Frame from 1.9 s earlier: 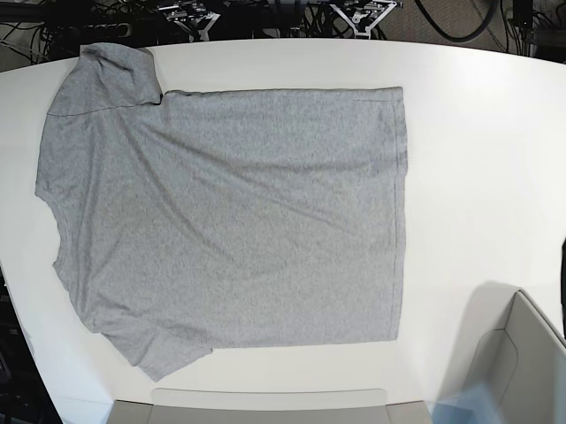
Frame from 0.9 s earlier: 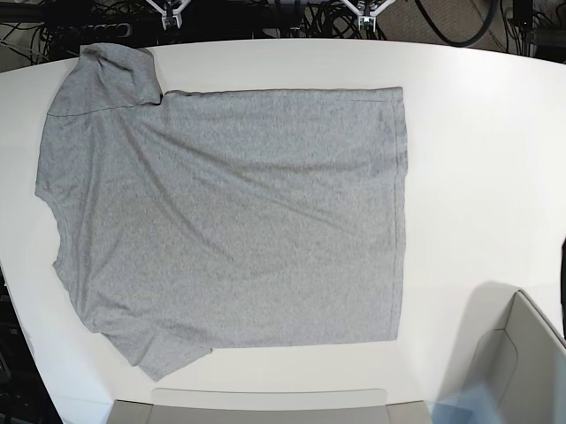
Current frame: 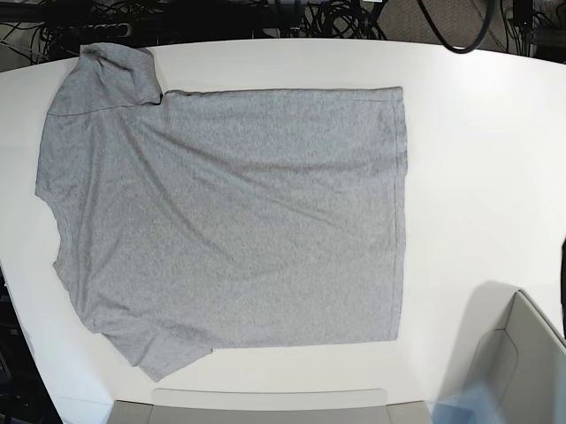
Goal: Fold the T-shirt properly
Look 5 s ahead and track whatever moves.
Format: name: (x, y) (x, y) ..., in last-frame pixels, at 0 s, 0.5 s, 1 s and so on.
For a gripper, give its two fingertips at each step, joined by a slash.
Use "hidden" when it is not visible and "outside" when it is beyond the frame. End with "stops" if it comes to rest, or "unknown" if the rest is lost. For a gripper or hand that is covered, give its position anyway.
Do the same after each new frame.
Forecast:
robot's left gripper: (365, 18)/(364, 18) (381, 19)/(381, 19) (387, 21)/(387, 20) (387, 18)/(386, 18) (387, 18)/(386, 18) (387, 18)/(386, 18) (388, 17)/(387, 17) (393, 6)/(392, 6) (412, 11)/(411, 11) (399, 44)/(383, 43) (392, 66)/(378, 67)
robot's right gripper: (157, 2)/(157, 2) outside (107, 16)/(97, 16) (68, 37)/(56, 34) (74, 69)/(63, 64) (71, 65)/(62, 59) (80, 69)/(70, 63) (87, 89)/(77, 82) stops

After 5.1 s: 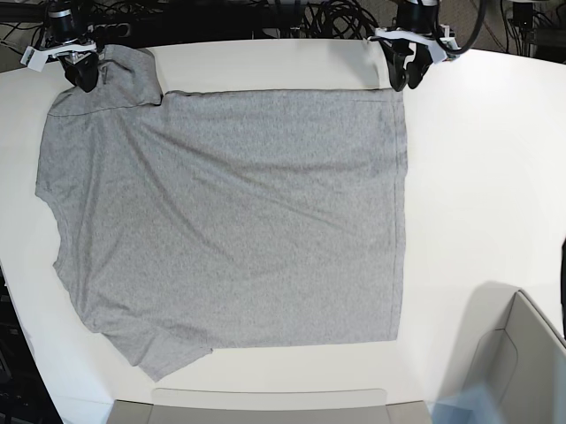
grey T-shirt: (218, 216) (218, 216) (218, 216) (217, 216) (219, 213) (224, 205) (224, 208) (229, 231) (232, 243) (233, 249) (232, 253)
robot's left gripper: (393, 73)/(380, 73) (414, 73)/(401, 75) (392, 82)/(379, 82) (384, 83)/(372, 83) (367, 88)/(365, 88) (397, 82)/(395, 82) (404, 100)/(402, 100) (404, 136)/(402, 136) (402, 173)/(400, 174) (398, 199)/(396, 199) (398, 203)/(396, 204)
robot's right gripper: (88, 87)/(78, 81) (89, 85)/(80, 79) (91, 83)/(81, 77) (91, 83)/(82, 76) (101, 78)/(98, 77) (82, 85)/(81, 84) (76, 111)/(74, 110) (60, 155)/(59, 155) (67, 194)/(65, 194) (68, 216)/(66, 216) (73, 243)/(70, 242)

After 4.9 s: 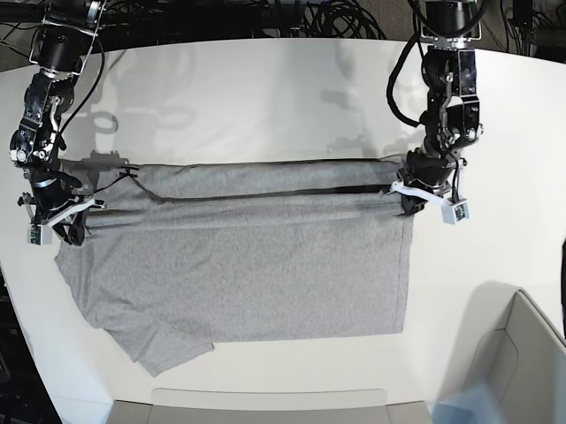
grey T-shirt: (233, 253) (232, 254) (232, 254) (232, 254) (232, 254) (232, 254) (232, 254) (236, 246) (257, 220) (283, 189) (287, 172)
robot's left gripper: (398, 205)/(396, 206) (397, 209)/(395, 209) (407, 214)/(395, 217) (404, 187)/(391, 189) (403, 180)/(390, 183) (410, 172)/(399, 176) (407, 177)/(395, 182) (390, 181)/(388, 181) (432, 142)/(431, 142) (463, 100)/(461, 100) (474, 83)/(470, 83)
robot's right gripper: (73, 238)/(71, 237) (75, 251)/(73, 250) (69, 264)/(51, 260) (24, 193)/(10, 184) (34, 172)/(22, 162) (49, 187)/(36, 178) (49, 185)/(35, 178) (53, 181)/(50, 179) (62, 153)/(59, 152) (97, 119)/(94, 119) (86, 107)/(82, 107)

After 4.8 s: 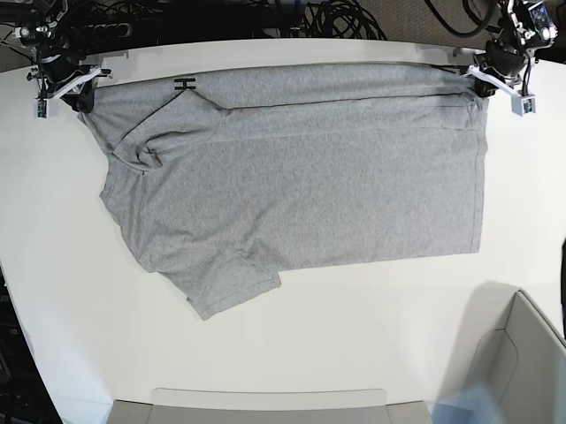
robot's left gripper: (474, 89)/(472, 89) (487, 97)/(474, 97) (492, 122)/(482, 122) (479, 164)/(472, 163) (475, 157)/(468, 156) (474, 158)/(467, 157) (472, 156)/(465, 156) (471, 157)/(464, 157) (472, 166)/(465, 166) (471, 173)/(464, 173) (448, 172)/(440, 171)
robot's right gripper: (83, 107)/(80, 107) (91, 109)/(72, 108) (69, 177)/(49, 176) (127, 250)/(107, 255) (138, 231)/(119, 233) (125, 199)/(106, 203) (154, 291)/(135, 295) (160, 276)/(142, 276) (187, 276)/(169, 279) (191, 276)/(173, 280) (204, 298)/(185, 302)

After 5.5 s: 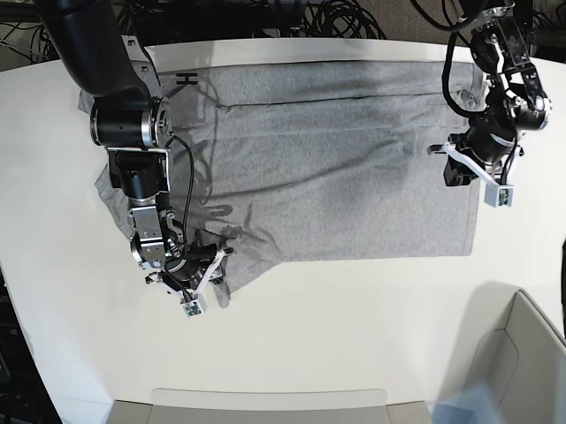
grey T-shirt: (284, 165) (284, 165) (283, 167) (283, 167) (282, 166) (278, 161) (276, 151) (274, 139) (273, 129) (274, 125) (274, 122)
robot's left gripper: (448, 173)/(440, 171) (478, 223)/(461, 224) (460, 245)/(443, 246) (458, 240)/(442, 240) (449, 234)/(448, 234) (472, 222)/(471, 221) (477, 200)/(476, 199) (480, 172)/(479, 172) (479, 149)/(478, 148) (471, 131)/(470, 131) (479, 120)/(477, 119)
robot's right gripper: (214, 278)/(196, 284) (210, 274)/(192, 280) (208, 274)/(190, 281) (206, 274)/(192, 279) (191, 280)/(189, 281) (181, 290)/(179, 291) (175, 272)/(173, 273) (167, 237)/(164, 238) (151, 212)/(149, 213) (140, 182)/(138, 183) (143, 161)/(140, 162)

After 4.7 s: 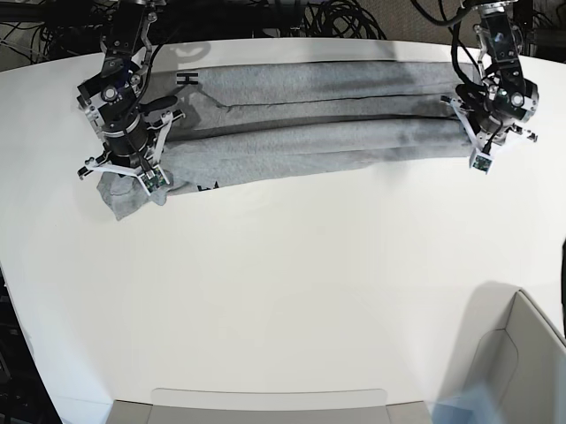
grey T-shirt: (274, 124) (274, 121) (275, 119) (277, 118) (282, 116) (283, 116) (279, 118) (279, 127) (294, 140) (313, 141) (312, 140)
robot's left gripper: (473, 128)/(471, 127) (474, 113)/(472, 112) (472, 105)/(470, 104) (487, 106)/(466, 94) (509, 92)/(488, 88) (501, 90)/(480, 86) (467, 104)/(448, 100) (439, 116)/(436, 115) (486, 138)/(484, 138) (508, 148)/(505, 148) (478, 138)/(475, 137)
robot's right gripper: (140, 175)/(138, 177) (144, 155)/(142, 156) (137, 144)/(135, 145) (144, 140)/(124, 150) (147, 135)/(127, 145) (147, 135)/(128, 145) (151, 131)/(132, 141) (150, 135)/(130, 145) (149, 140)/(130, 150) stops

